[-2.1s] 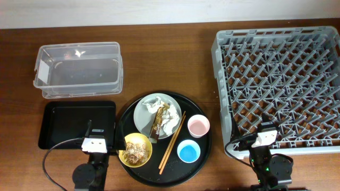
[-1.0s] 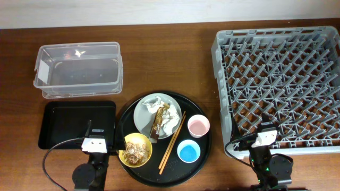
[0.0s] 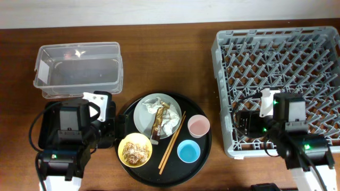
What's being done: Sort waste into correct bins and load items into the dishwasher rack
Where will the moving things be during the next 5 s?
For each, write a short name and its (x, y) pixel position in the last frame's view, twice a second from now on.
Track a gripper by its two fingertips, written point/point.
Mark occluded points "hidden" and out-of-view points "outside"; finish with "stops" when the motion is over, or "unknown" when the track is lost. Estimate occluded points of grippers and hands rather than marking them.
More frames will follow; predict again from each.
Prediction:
gold wrapper: (158, 123) (158, 123) (159, 115) (159, 102) (87, 39) (95, 70) (95, 70) hidden (95, 70) (95, 70) hidden
small crumpled white tissue: (152, 106) (152, 106) hidden hidden (152, 106) (152, 106) hidden (112, 57) hidden (110, 80) (110, 80)
large crumpled white tissue: (169, 119) (169, 119) (169, 119) (169, 119) (169, 119) (169, 119) (169, 119) (169, 119) (169, 119) (156, 107) (104, 60)
robot's left gripper: (99, 115)/(127, 118) (136, 115)/(155, 121) (154, 129)/(160, 132) (155, 116)/(155, 116) (97, 55)/(97, 55) (122, 75)/(134, 76) (152, 111)/(156, 112) (107, 65)/(110, 65) (145, 100)/(156, 103) (160, 118)/(160, 118) (80, 65)/(94, 63)

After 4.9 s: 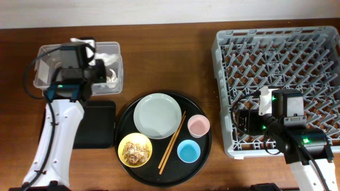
large crumpled white tissue: (104, 60) hidden (85, 79) stops
yellow bowl: (135, 150) (135, 150) (135, 150) (129, 141) (119, 125) (102, 118) (96, 111) (94, 105) (99, 106) (153, 103) (169, 111)
tan food scraps: (135, 153) (135, 153) (135, 153) (129, 144) (119, 129) (99, 123) (95, 126) stops
robot's left gripper: (95, 65)/(96, 65) (98, 91)/(114, 90) (142, 131)/(157, 133) (147, 149)/(150, 149) (151, 130)/(151, 130) (108, 112)/(108, 112) (94, 105)/(94, 105) (92, 102)/(92, 102) (99, 104)/(99, 104) (161, 112)/(161, 112) (168, 117)/(174, 121)

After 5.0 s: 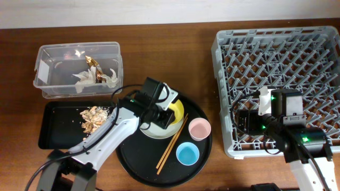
pink cup: (200, 129) (198, 115) (196, 101) (209, 97) (210, 97) (208, 97) (242, 99) (321, 99) (333, 113) (330, 117) (330, 117)
blue cup: (188, 153) (188, 153) (188, 153) (188, 153) (188, 153) (188, 153) (188, 153) (188, 153) (188, 153) (188, 153) (187, 136)
robot's left gripper: (168, 117)/(174, 121) (192, 128)/(198, 134) (189, 99)/(189, 99) (202, 93)/(202, 93) (203, 93)/(203, 93) (203, 93)/(204, 94) (162, 98)/(170, 97) (135, 101)/(147, 101) (135, 100)/(147, 101) (139, 102)/(152, 103) (172, 141)/(185, 148)
robot's right gripper: (236, 116)/(264, 116) (236, 116)/(264, 116) (250, 104)/(279, 111) (217, 109)/(224, 99) (212, 110)/(214, 97) (212, 107)/(214, 96) (231, 100)/(244, 98) (329, 87)/outside (331, 105)/outside (306, 85)/(326, 105) (266, 78)/(292, 91)

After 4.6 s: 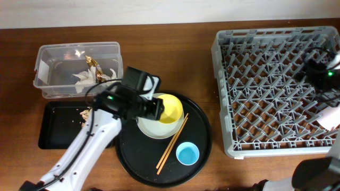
blue cup: (188, 153) (186, 132) (185, 111) (184, 90) (183, 88) (181, 87) (232, 75) (318, 99) (302, 102) (299, 103) (299, 103)
robot's left gripper: (148, 106)/(162, 108) (176, 145)/(183, 150) (175, 91)/(175, 91) (181, 88)/(181, 88) (181, 89)/(181, 89) (178, 90)/(180, 90) (144, 97)/(150, 96) (108, 91)/(118, 90) (108, 91)/(118, 90) (105, 93)/(119, 92) (104, 110)/(123, 108)
robot's right gripper: (294, 78)/(317, 96) (266, 79)/(292, 92) (253, 78)/(276, 85) (188, 96)/(194, 90) (184, 98)/(187, 92) (184, 98)/(189, 91) (234, 87)/(248, 86) (310, 98)/(325, 107) (297, 100)/(314, 111) (268, 88)/(289, 98) (177, 102)/(195, 97)

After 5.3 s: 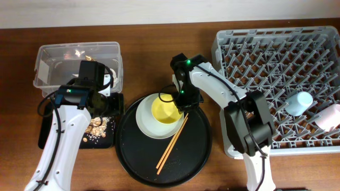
yellow bowl: (167, 109) (227, 58) (330, 41) (318, 60) (308, 65) (301, 68) stops
pale grey plate: (160, 116) (161, 116) (161, 116) (161, 116) (161, 116) (161, 116) (162, 116) (226, 72) (267, 48) (264, 60) (263, 62)
robot's left gripper: (103, 111)/(123, 108) (103, 110)/(123, 107) (103, 109)/(123, 106) (103, 108)/(123, 105) (102, 108)/(124, 105) (95, 112)/(118, 107) stops
robot's right gripper: (180, 113)/(185, 112) (249, 58)/(249, 58) (338, 45)/(338, 45) (317, 68)/(319, 68) (265, 55)/(291, 61) (178, 109)/(194, 105) (176, 114)/(180, 113) (257, 45)/(257, 45) (284, 57)/(285, 57) (209, 93)/(231, 94) (171, 149)/(190, 149)

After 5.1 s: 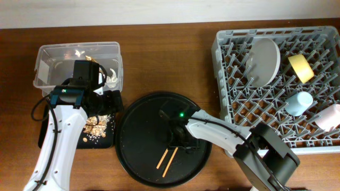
wooden chopstick: (177, 148) (181, 149) (199, 129) (239, 107) (233, 105) stops
wooden chopstick: (172, 141) (169, 140) (169, 140) (169, 140) (169, 140) (169, 140) (194, 118) (234, 102) stops
robot's left gripper: (93, 112)/(119, 105) (93, 112)/(119, 105) (93, 112)/(119, 105) (93, 112)/(119, 105) (93, 112)/(119, 105) (93, 112)/(119, 105) (93, 112)/(119, 105) (93, 112)/(119, 105) (97, 121)/(124, 115) (89, 130)/(119, 128) (89, 130)/(119, 129)
robot's right gripper: (173, 149)/(190, 149) (181, 143)/(184, 144) (197, 114)/(198, 114) (237, 102)/(241, 102) (185, 104)/(198, 102) (167, 138)/(177, 138) (194, 113)/(195, 113) (233, 96)/(242, 95) (237, 95)/(263, 97) (242, 125)/(270, 124) (243, 127)/(270, 125)

